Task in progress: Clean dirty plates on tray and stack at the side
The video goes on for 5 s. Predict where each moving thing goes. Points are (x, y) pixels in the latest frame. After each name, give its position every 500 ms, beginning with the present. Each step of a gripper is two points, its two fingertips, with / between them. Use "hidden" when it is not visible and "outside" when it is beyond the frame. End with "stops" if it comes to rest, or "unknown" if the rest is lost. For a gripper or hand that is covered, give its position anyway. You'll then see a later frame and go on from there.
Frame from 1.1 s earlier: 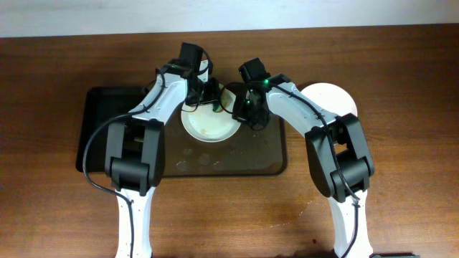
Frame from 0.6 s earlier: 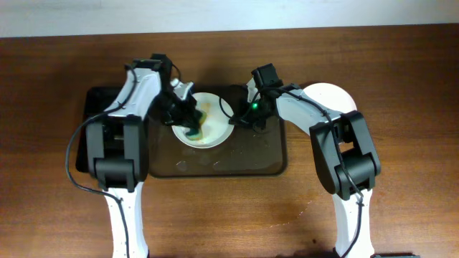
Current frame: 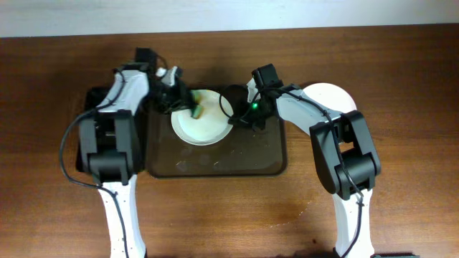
white plate: (202, 118) (204, 115) (204, 115) (202, 116) (216, 112) (240, 105) (244, 99) (254, 107) (295, 111) (323, 110) (323, 110)
green and yellow sponge: (196, 105) (211, 115) (206, 109) (187, 90) (178, 81) (174, 77) (174, 77) (174, 77) (172, 79) (156, 95) (128, 123)
small black tray: (115, 130) (111, 140) (110, 144) stops
robot's left gripper: (200, 104)/(200, 104) (206, 135)/(206, 135) (189, 101)/(189, 101) (191, 115)/(191, 115) (178, 80)/(178, 80) (176, 78)/(176, 78) (175, 77)/(175, 77) (175, 77)/(175, 77) (175, 77)/(175, 77) (126, 70)/(126, 70) (118, 127)/(118, 127)
robot's right gripper: (230, 123)/(230, 123) (230, 124)/(230, 124) (231, 122)/(231, 122) (229, 124)/(229, 124) (228, 121)/(229, 122) (273, 106)/(273, 106) (267, 104)/(268, 104) (264, 102)/(264, 102) (364, 106)/(364, 106) (318, 103)/(341, 116) (276, 101)/(303, 107)

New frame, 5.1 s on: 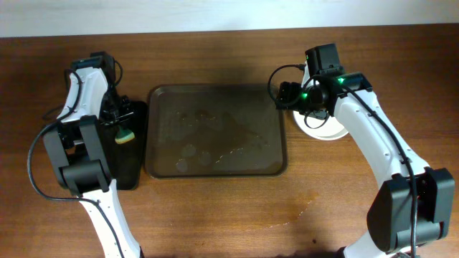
green and yellow sponge: (122, 129) (123, 110) stops
small black tray: (108, 145) (110, 133) stops
robot's left gripper: (120, 131)/(123, 130) (121, 108)/(132, 102) (105, 101)/(122, 93) (71, 78)/(112, 64) (71, 79)/(112, 64) (71, 79)/(112, 65) (71, 79)/(112, 65) (71, 92)/(112, 79) (59, 96)/(109, 89) (106, 145)/(147, 146) (117, 164)/(155, 168)
robot's right gripper: (277, 101)/(304, 108) (277, 103)/(304, 110) (277, 104)/(304, 111) (326, 102)/(370, 106) (369, 114)/(419, 121) (334, 147)/(373, 147) (326, 156)/(363, 155) stops

